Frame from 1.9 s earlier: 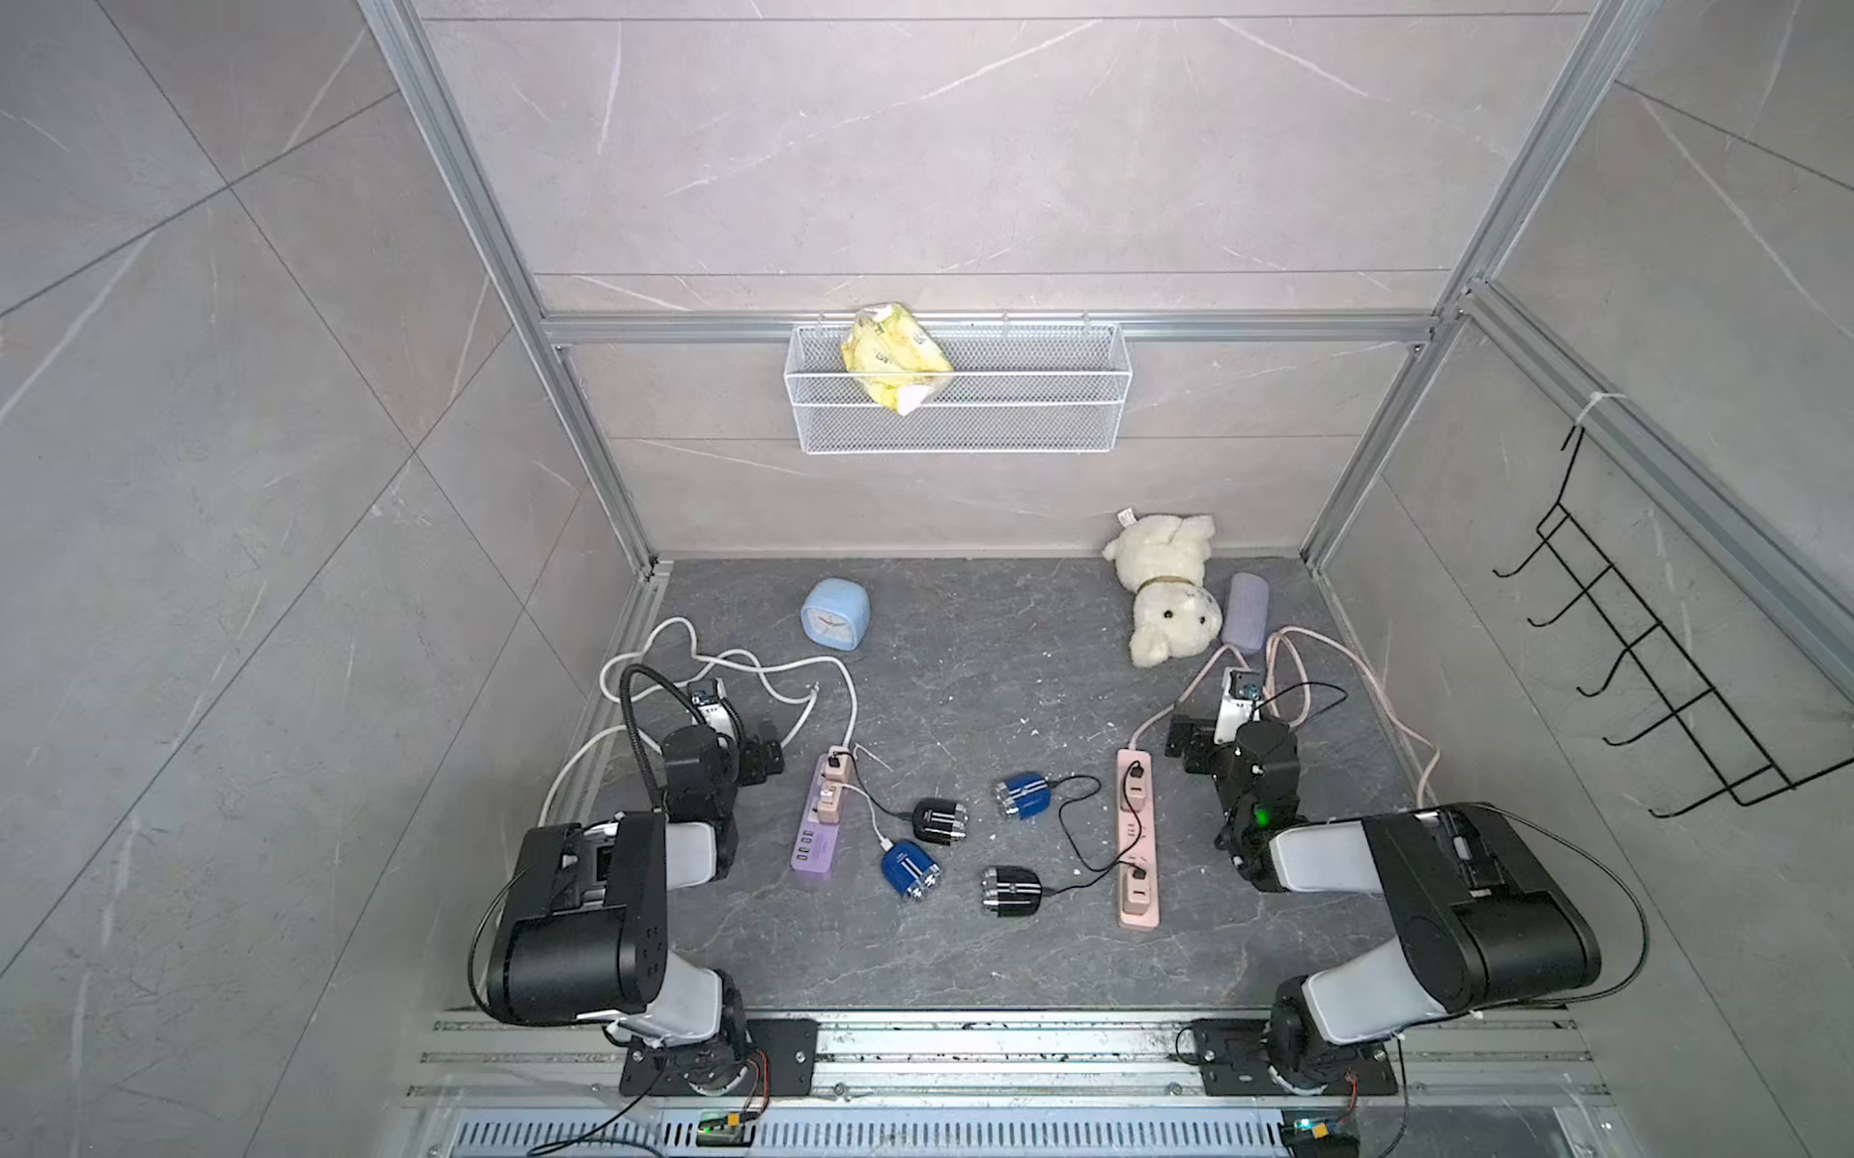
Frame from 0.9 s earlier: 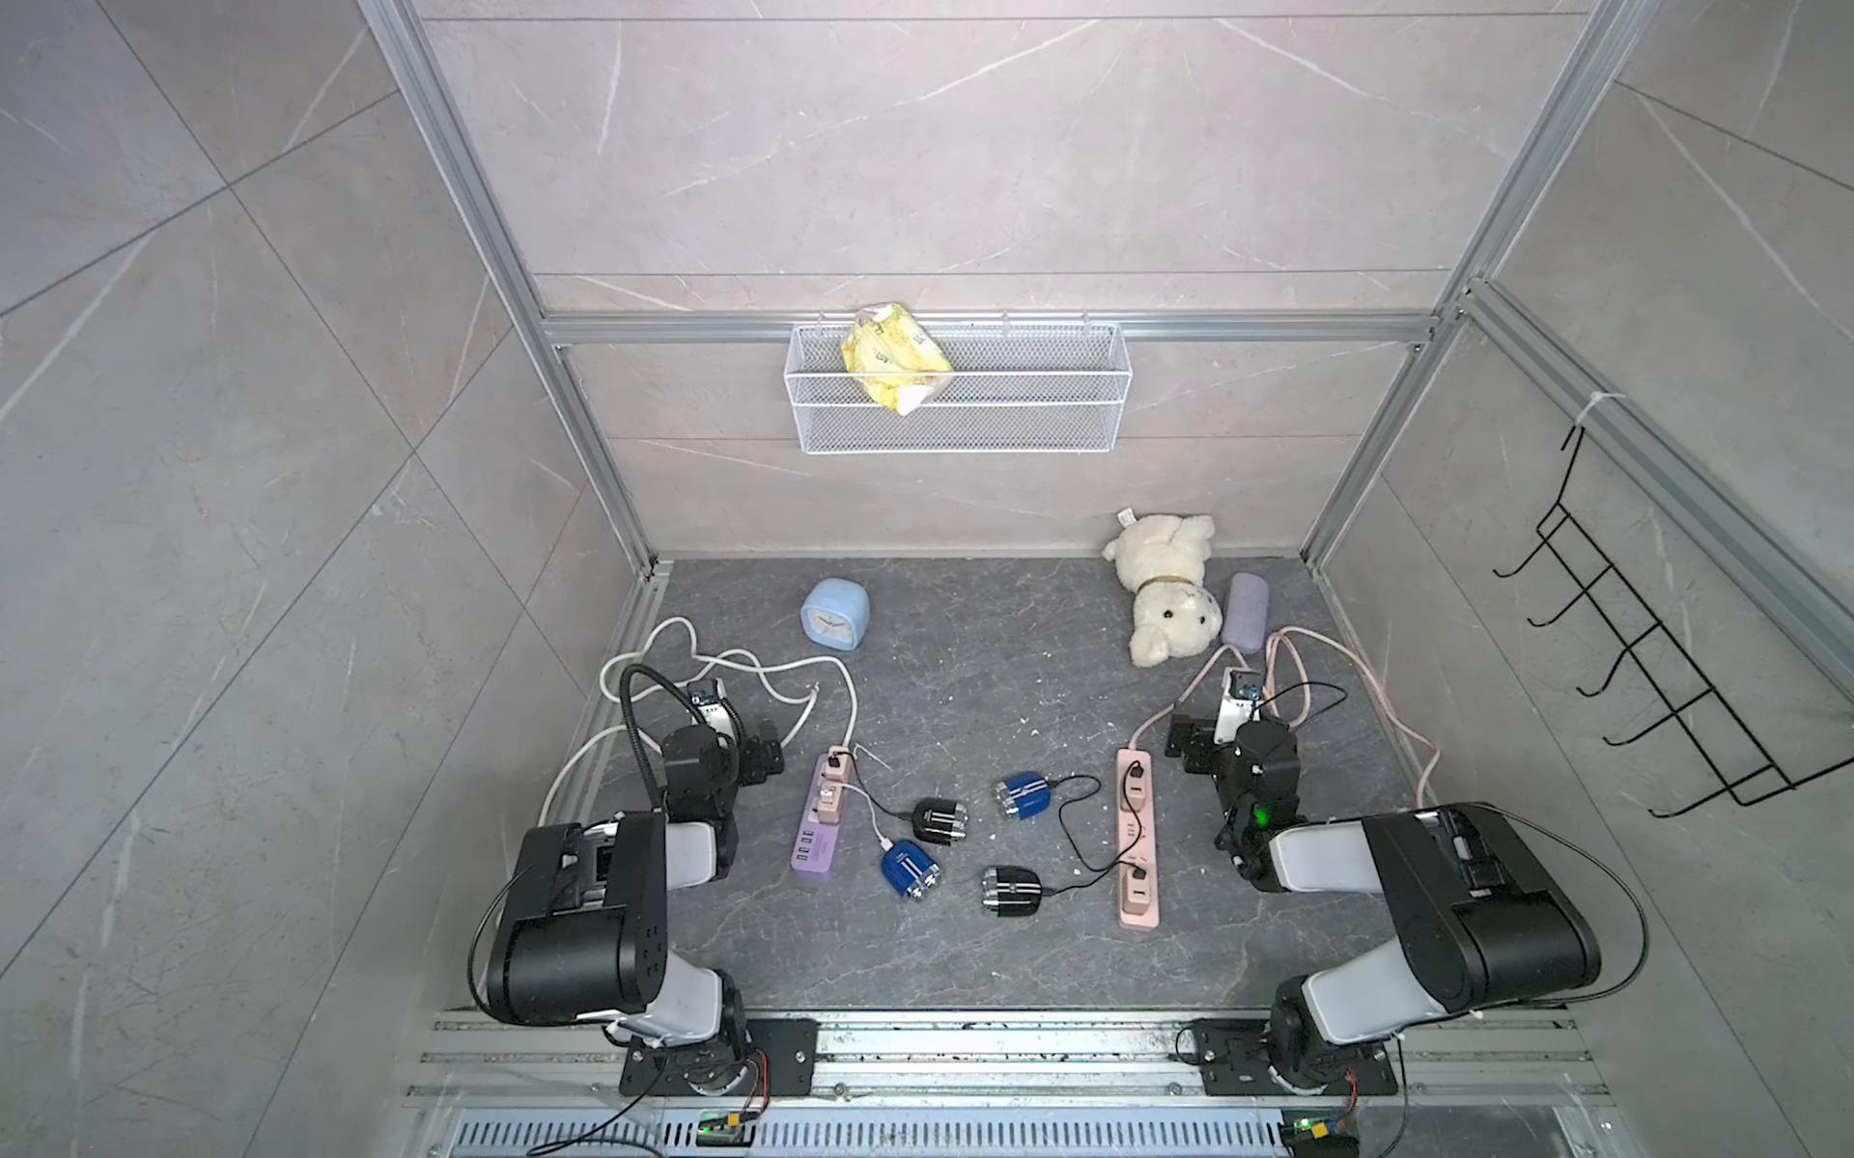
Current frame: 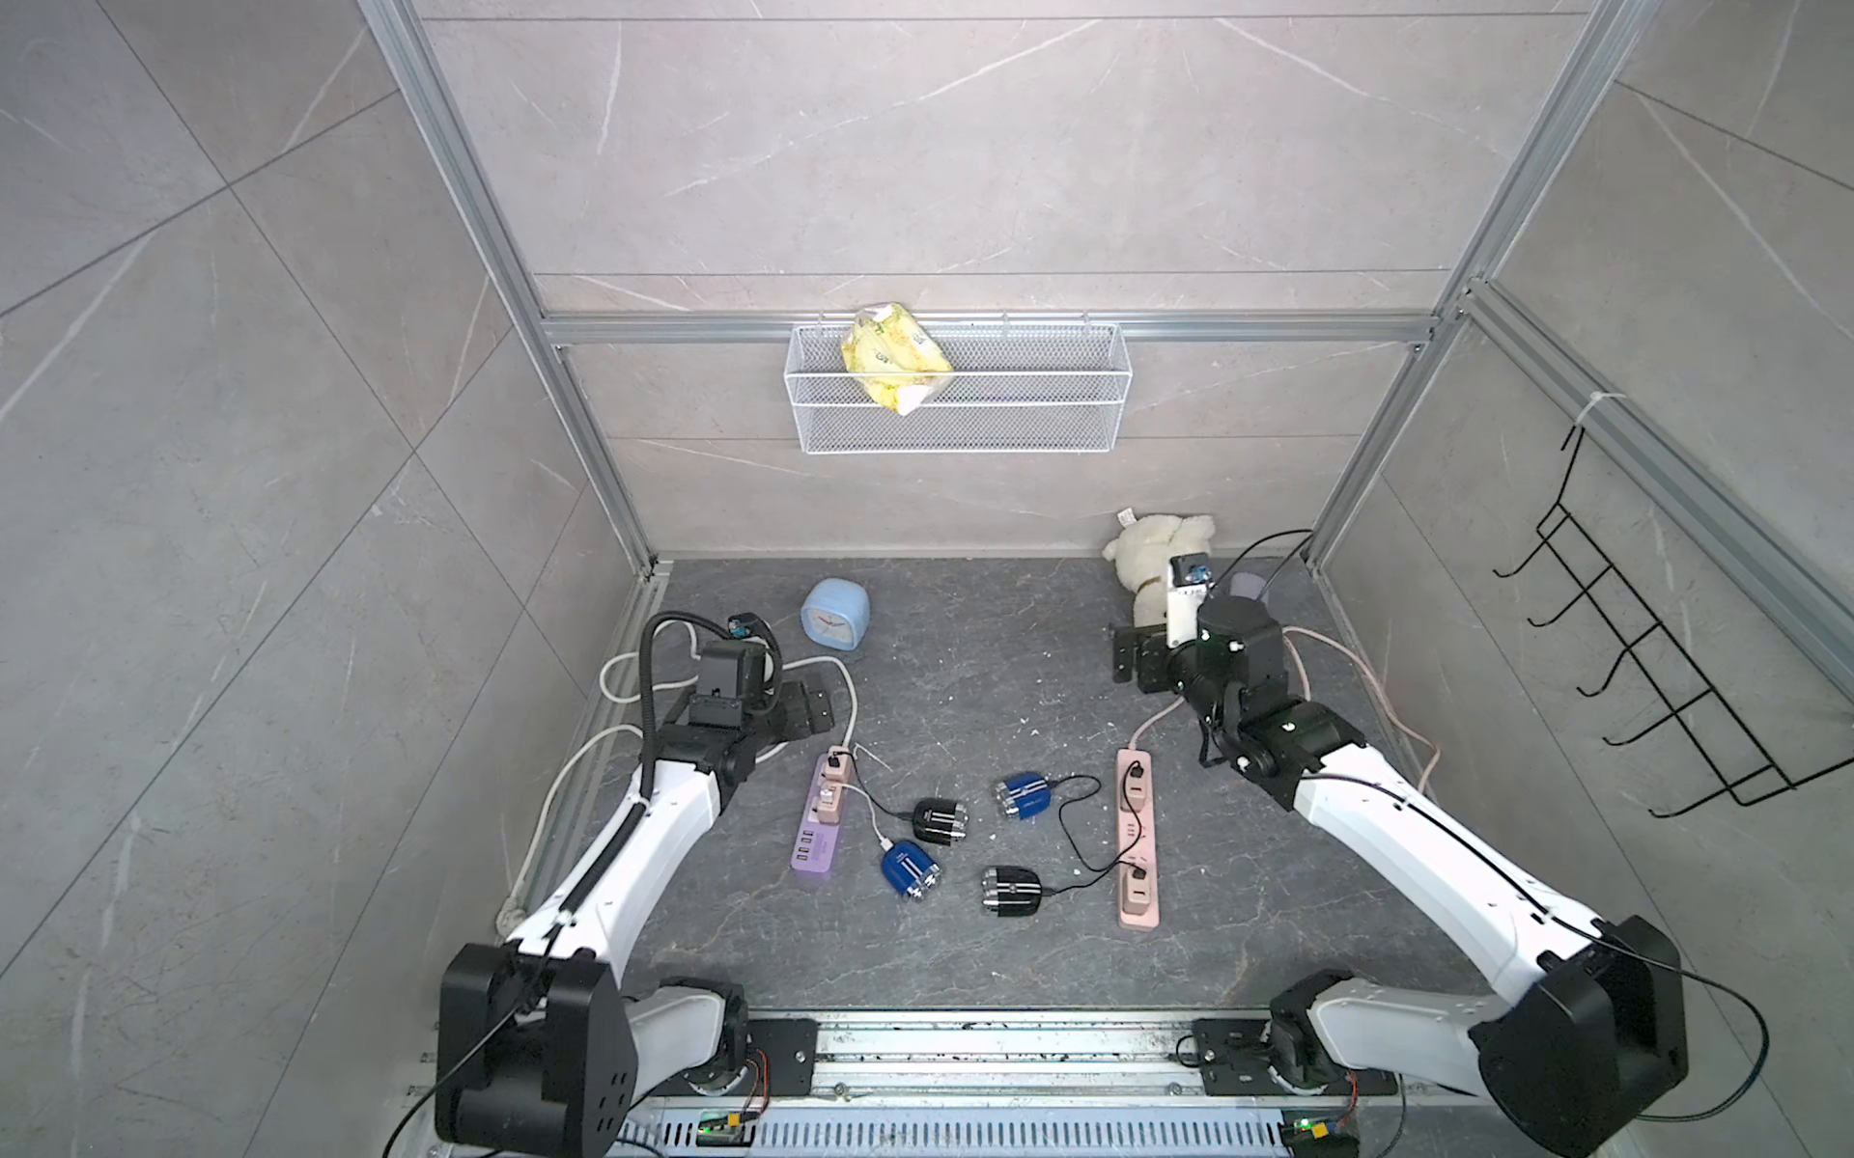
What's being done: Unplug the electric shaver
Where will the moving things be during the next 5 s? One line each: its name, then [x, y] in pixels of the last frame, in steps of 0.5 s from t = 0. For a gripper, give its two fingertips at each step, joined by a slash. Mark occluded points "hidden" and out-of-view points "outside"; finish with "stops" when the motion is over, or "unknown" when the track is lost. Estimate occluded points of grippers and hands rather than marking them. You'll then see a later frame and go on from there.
robot's left gripper: [753, 705]/[823, 690] [759, 759]/[824, 732] [758, 786]/[823, 757] [763, 786]/[828, 756] [773, 776]/[837, 749] [775, 769]/[839, 743] [786, 774]/[849, 750] [810, 818]/[864, 795] [830, 846]/[873, 819] [856, 842]/[890, 820] [868, 830]/[895, 814]
robot's right gripper: [1112, 625]/[1188, 613] [913, 864]/[967, 800] [884, 911]/[935, 849] [879, 896]/[930, 845] [885, 887]/[935, 840] [893, 889]/[935, 844] [904, 883]/[934, 850] [895, 875]/[925, 841] [902, 879]/[933, 844] stops

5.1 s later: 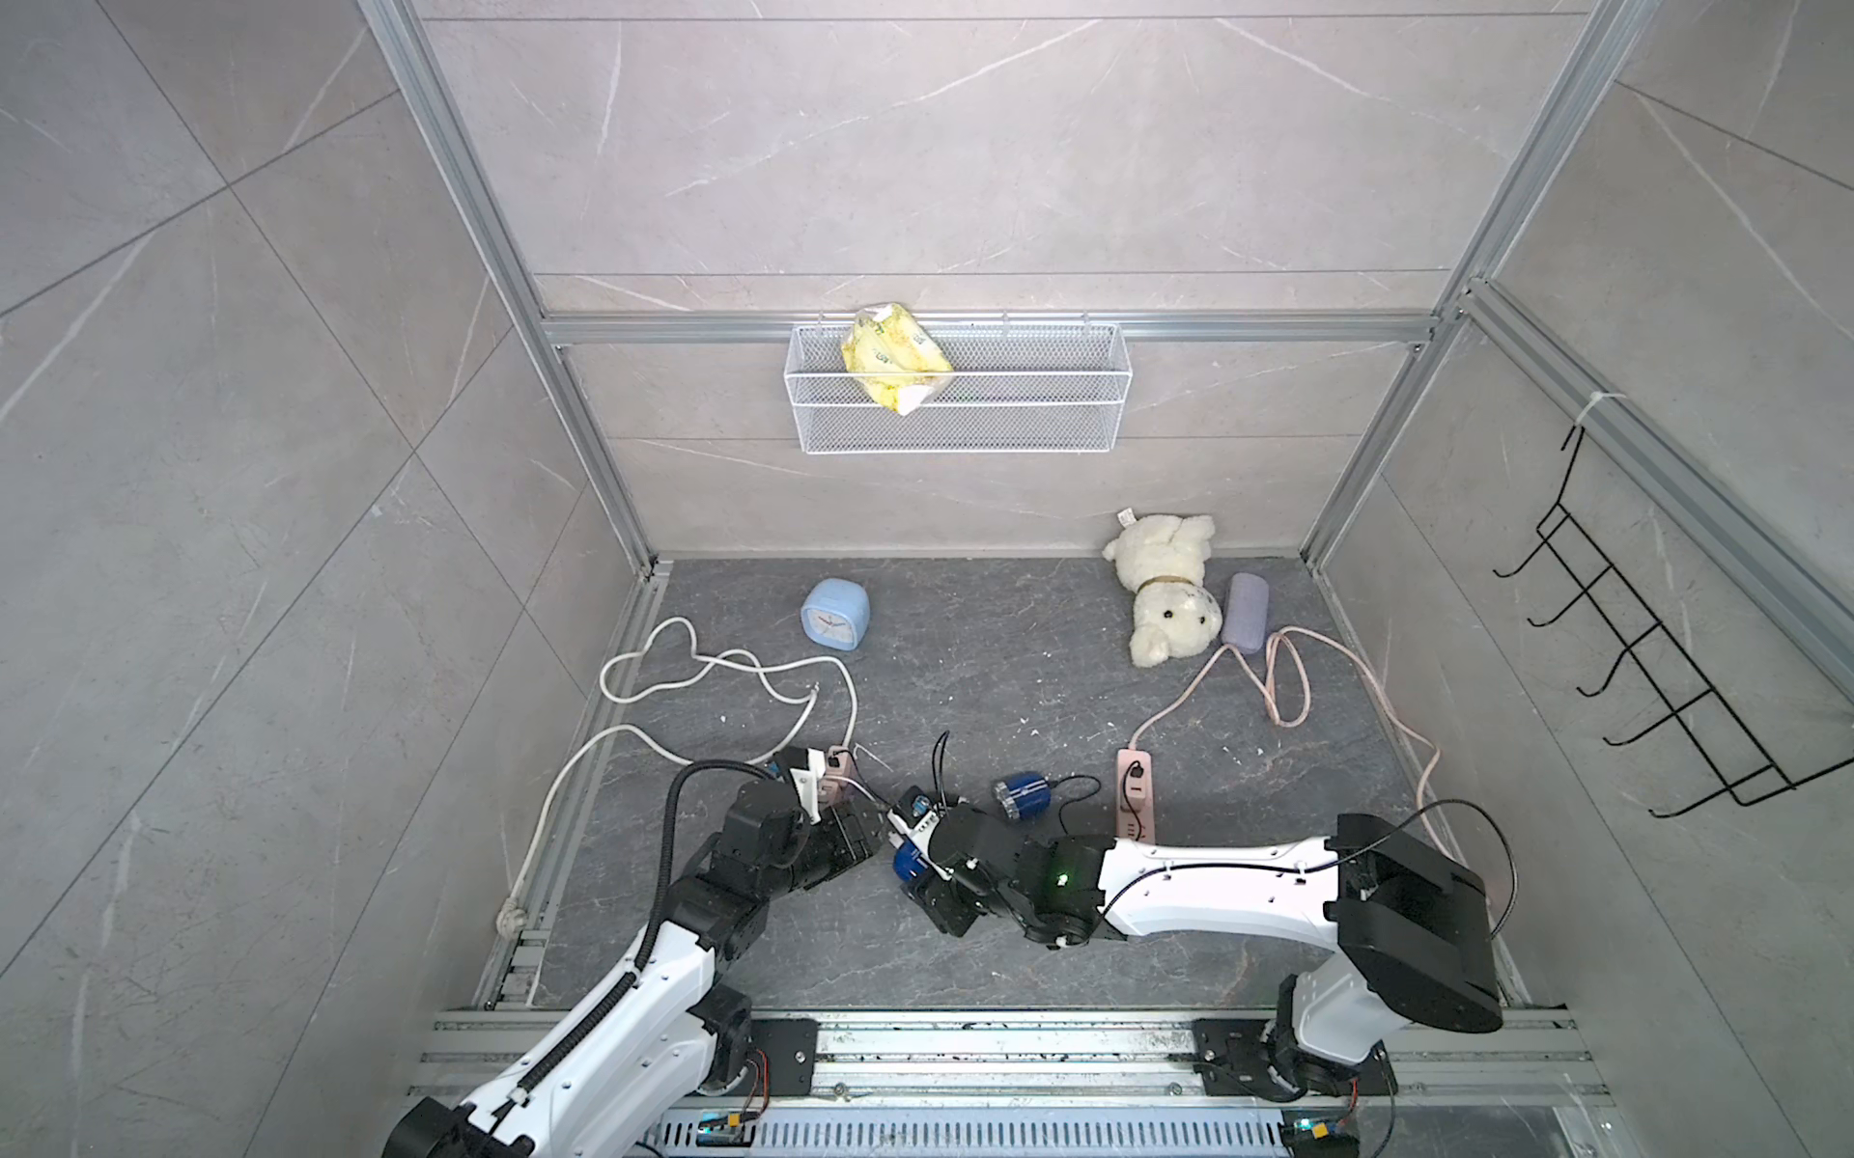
blue electric shaver: [918, 868] [918, 868] [918, 868] [921, 875] [928, 884] [953, 905] [936, 863] hidden hidden hidden hidden
robot's right gripper: [906, 887]/[936, 851] [905, 887]/[935, 851] [905, 888]/[935, 852] [906, 892]/[935, 856] [909, 901]/[938, 864] [946, 931]/[974, 895] [927, 851]/[961, 817] [954, 757]/[990, 734] [957, 734]/[991, 717] stops

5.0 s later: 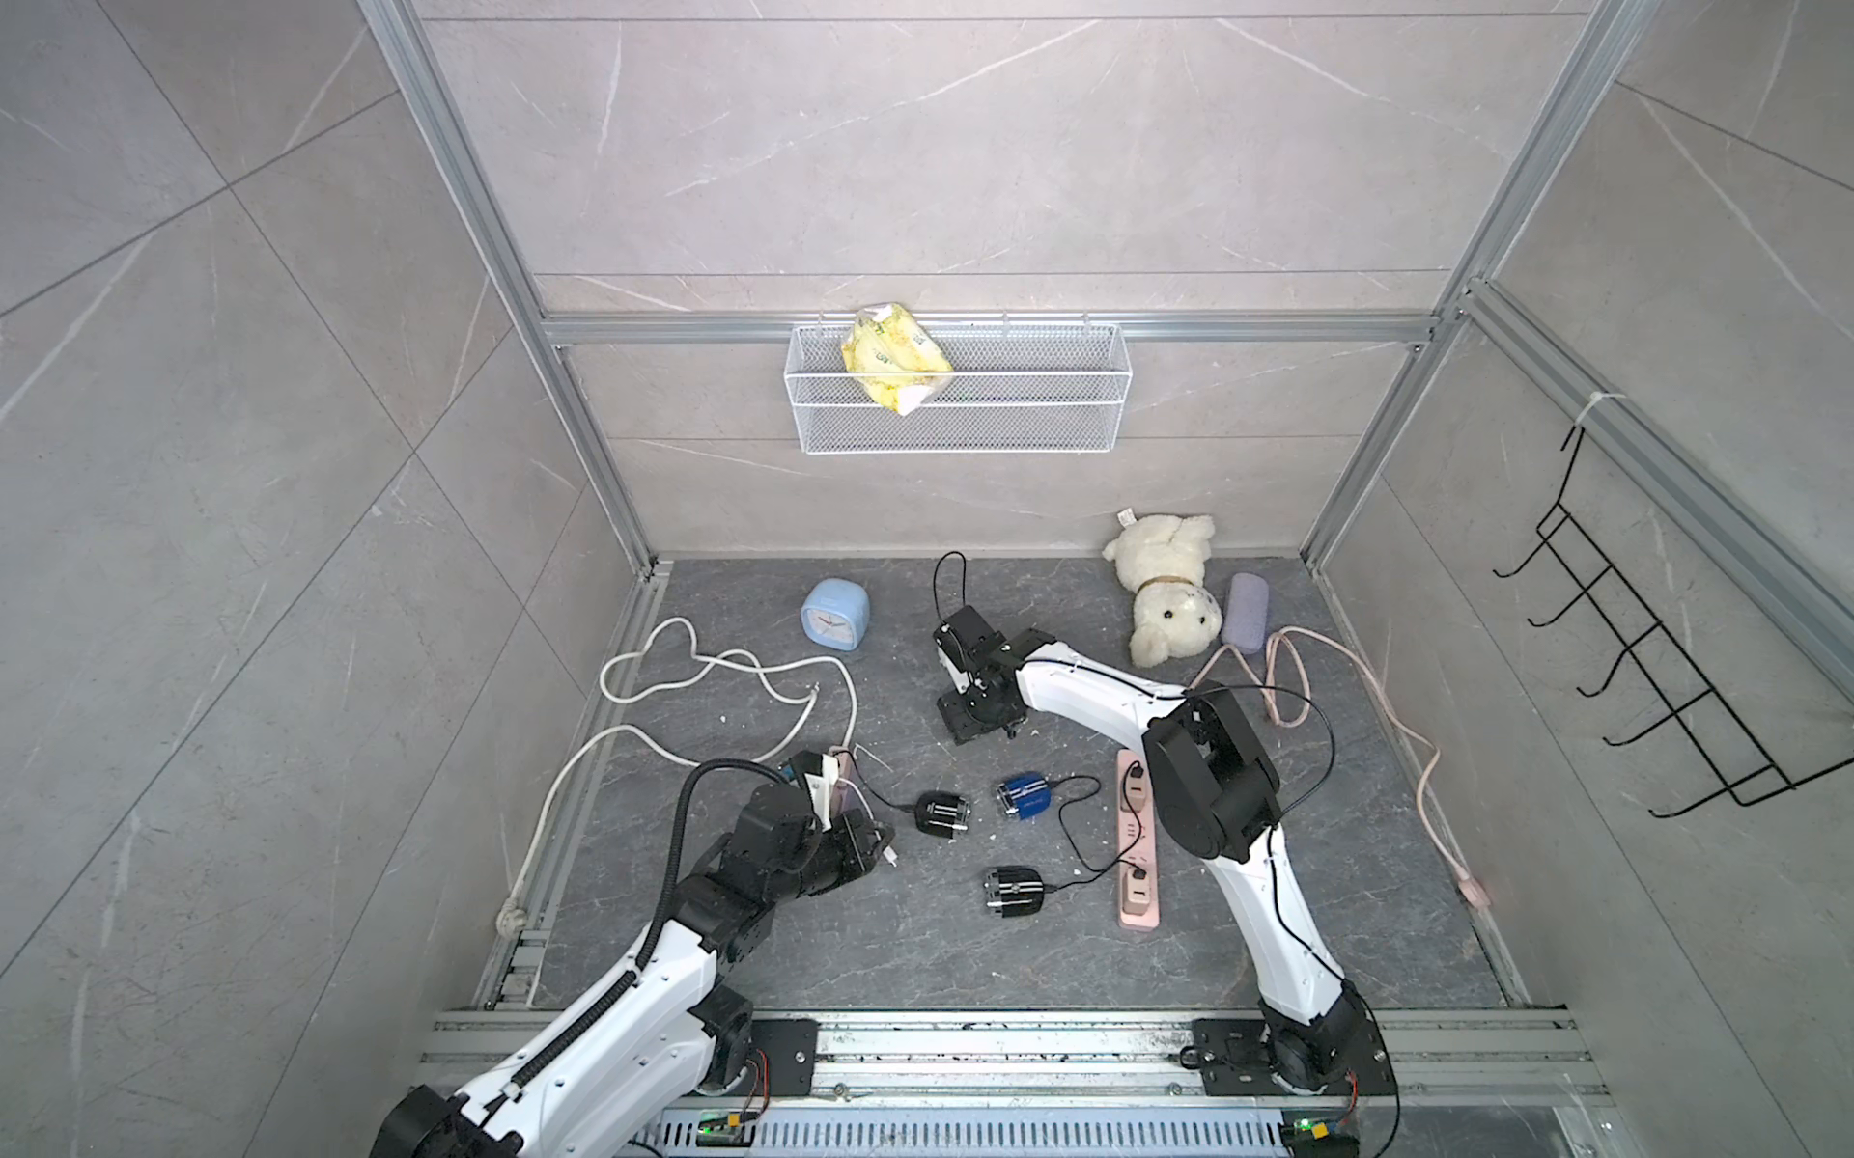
robot's left gripper: [889, 831]/[891, 831] [888, 837]/[890, 836] [897, 849]/[915, 842] [870, 855]/[928, 836] [852, 853]/[920, 832] [817, 854]/[842, 843] [820, 875]/[821, 874] [810, 857]/[812, 856] stops
robot's right gripper: [953, 729]/[989, 712] [951, 737]/[999, 715] [968, 730]/[1020, 707] [975, 751]/[1026, 726] [949, 778]/[996, 742] [895, 825]/[932, 777] [845, 831]/[877, 776] [814, 829]/[845, 773] [804, 828]/[834, 772] [800, 805]/[827, 751] [806, 822]/[830, 770]

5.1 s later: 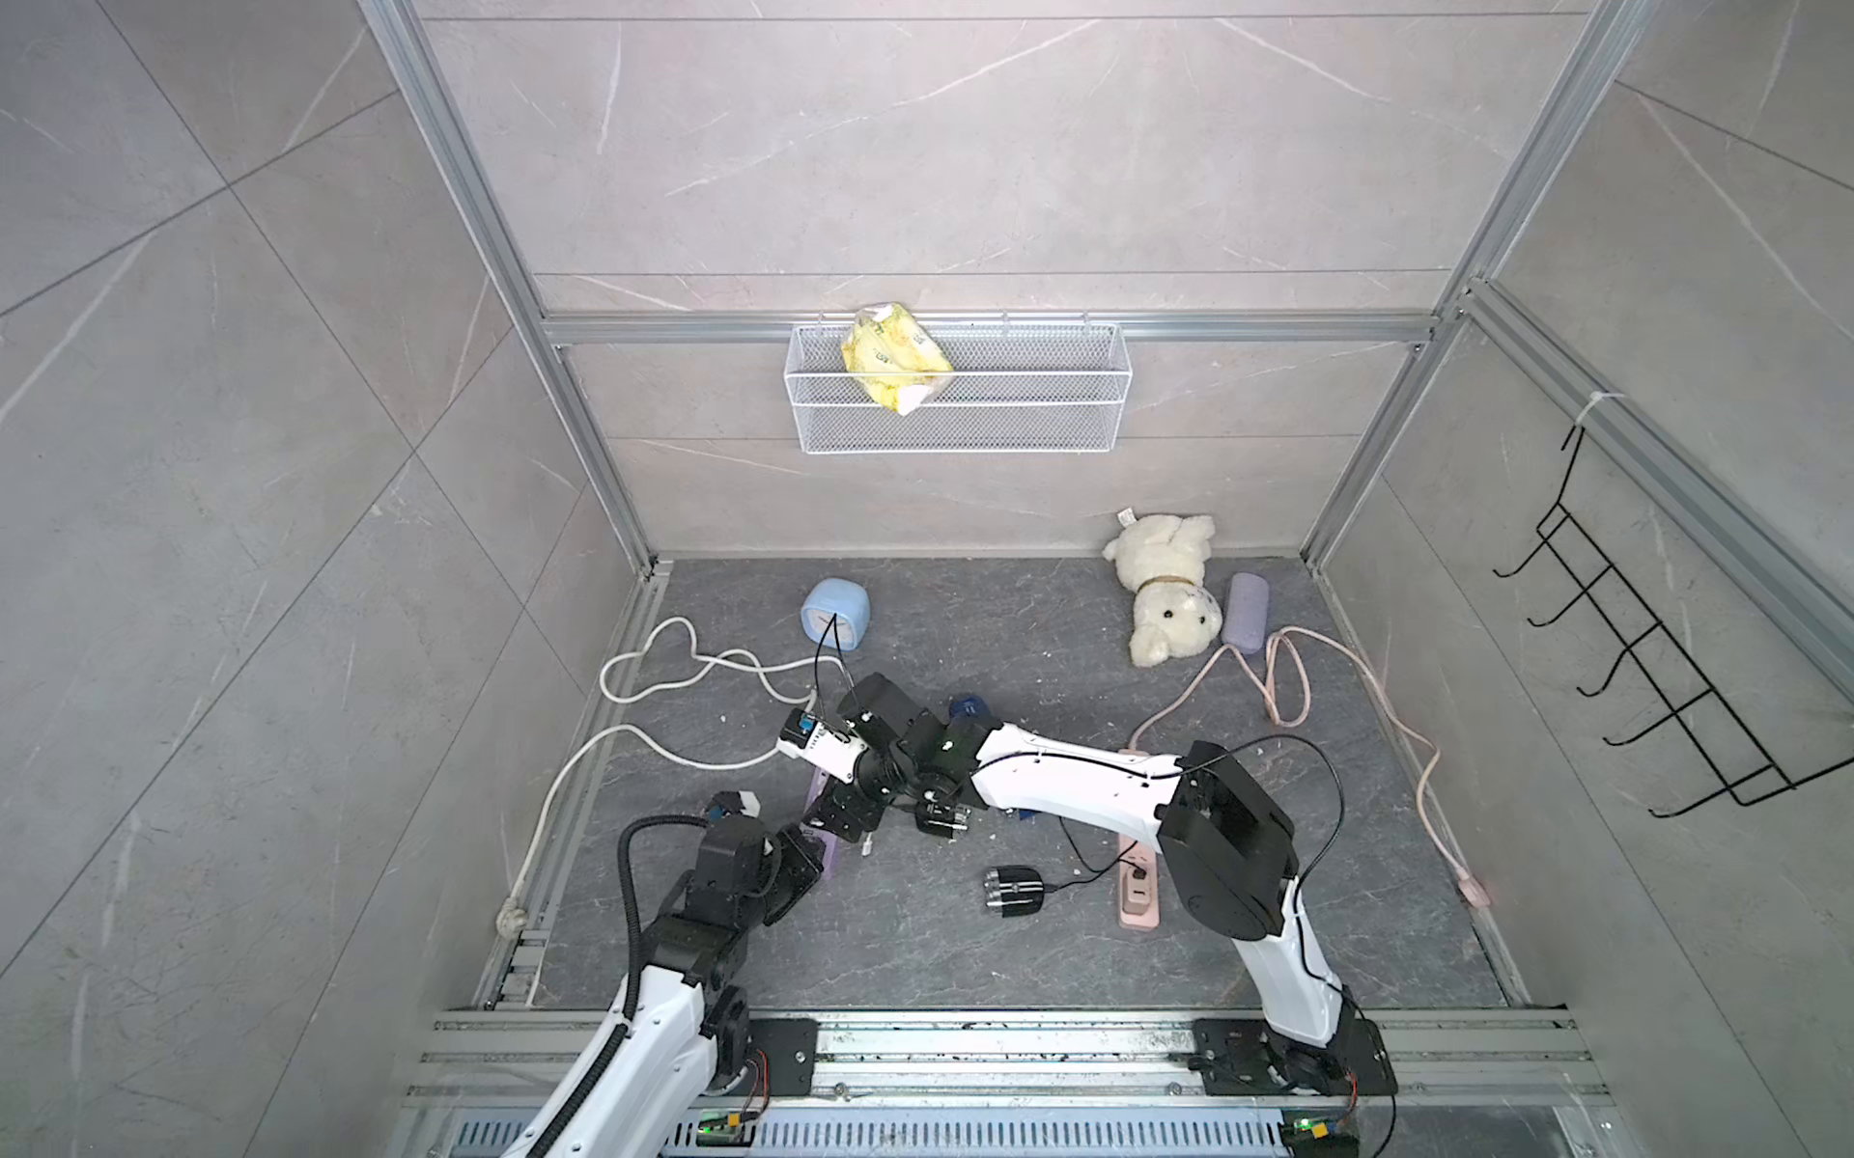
pink charger with white cable: hidden hidden hidden hidden hidden hidden [905, 719] [982, 698] [1009, 703] stops
robot's right gripper: [806, 822]/[829, 771] [808, 827]/[829, 781] [814, 820]/[829, 785] [817, 813]/[829, 785] [818, 813]/[830, 785] [804, 796]/[817, 766] [908, 693]/[931, 673] [983, 679]/[1007, 675] [993, 690]/[1018, 684] stops

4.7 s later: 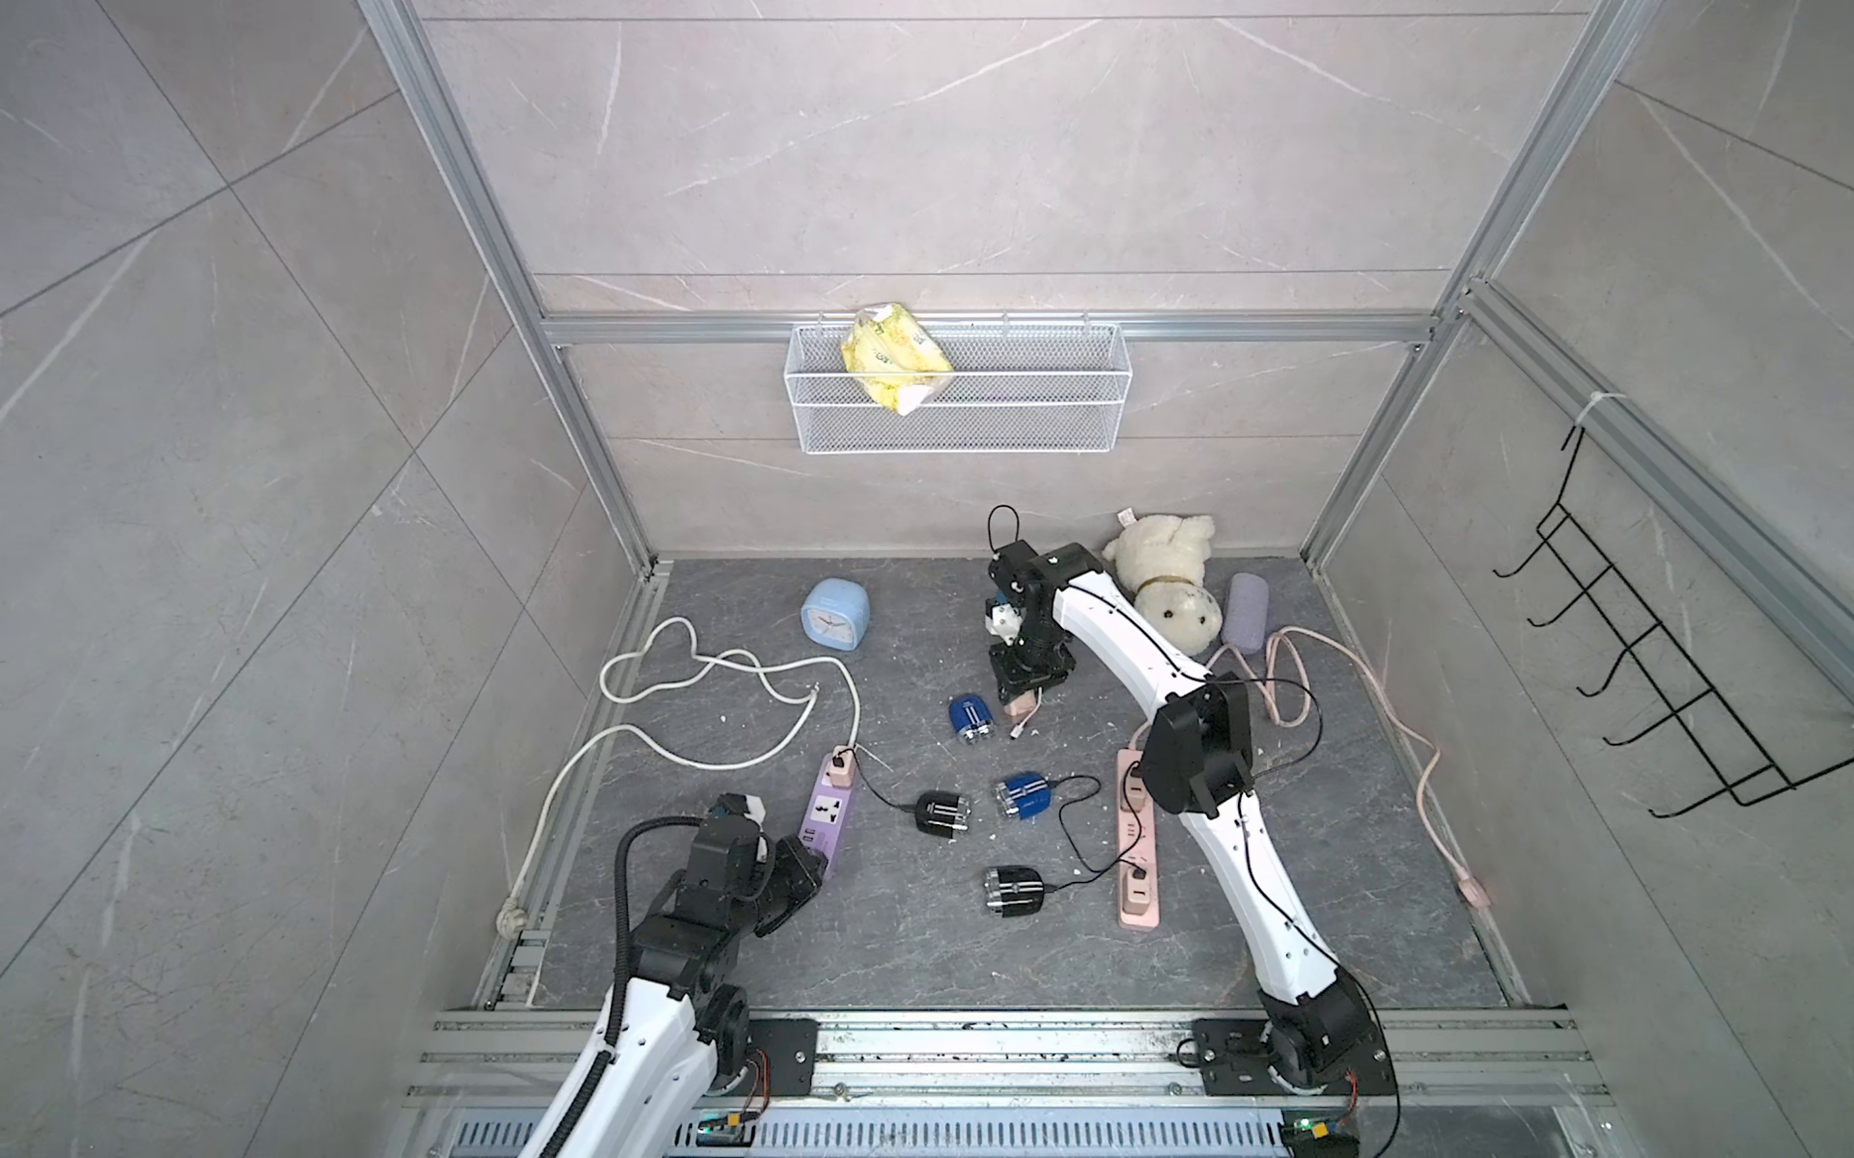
robot's left gripper: [822, 864]/[825, 860] [821, 866]/[826, 862] [821, 868]/[826, 864] [813, 855]/[834, 838] [825, 805]/[857, 782] [847, 802]/[889, 780] [840, 803]/[886, 778] [839, 806]/[886, 780] [838, 807]/[887, 780] [836, 811]/[883, 784] [858, 816]/[904, 787]
robot's right gripper: [1005, 701]/[1029, 694] [1004, 700]/[1028, 695] [997, 701]/[1036, 693] [990, 626]/[1032, 619] [965, 782]/[1002, 750] [914, 835]/[939, 792] [919, 839]/[940, 793] [926, 841]/[947, 796] [927, 842]/[947, 799] [933, 846]/[949, 811] [919, 840]/[937, 802]

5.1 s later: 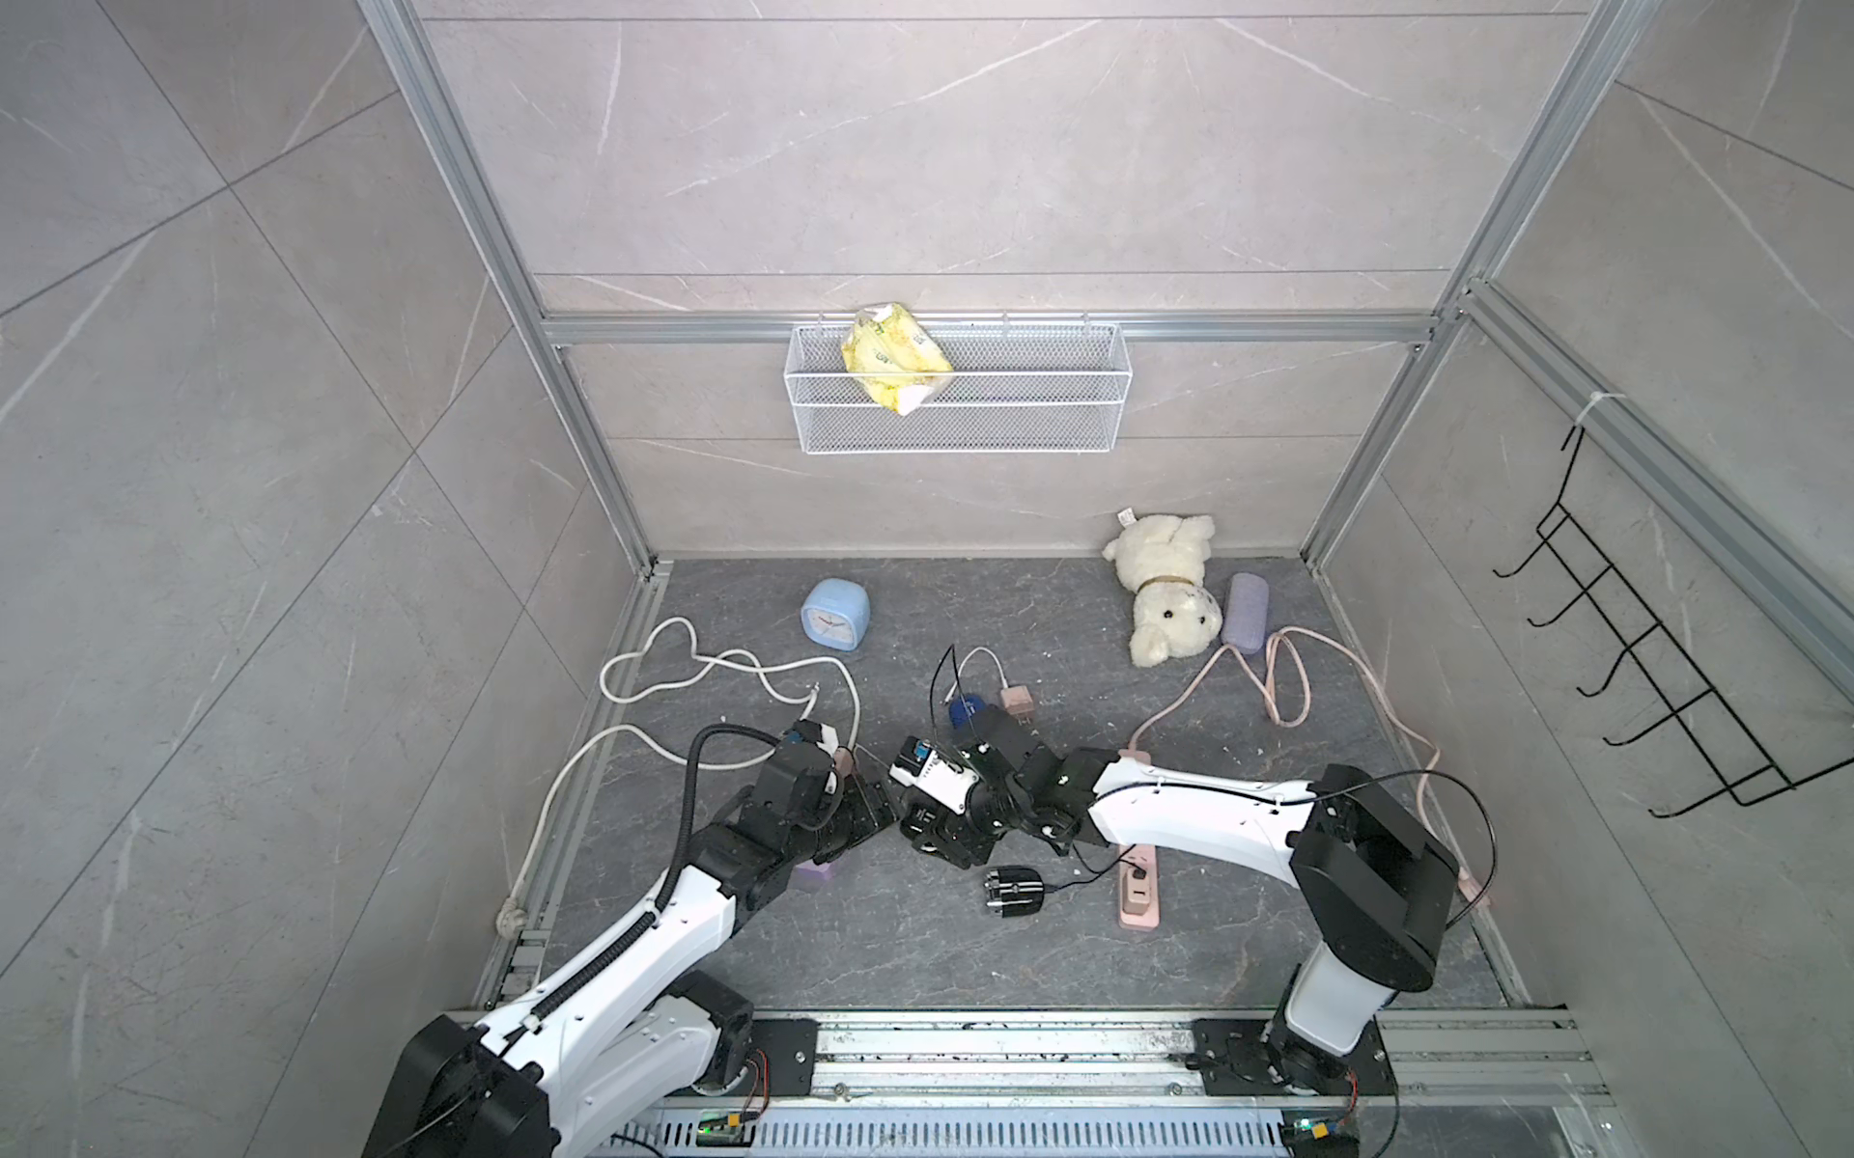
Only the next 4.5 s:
black electric shaver: [930, 828] [930, 828] [921, 831] [918, 831] [918, 831] [921, 837] [956, 863] [921, 790] hidden hidden
robot's right gripper: [917, 845]/[935, 807] [918, 849]/[937, 811] [911, 851]/[932, 812] [906, 849]/[927, 811] [904, 849]/[926, 811] [908, 857]/[929, 819] [943, 878]/[965, 841] [896, 781]/[926, 750] [896, 744]/[928, 721] [899, 756]/[930, 735]

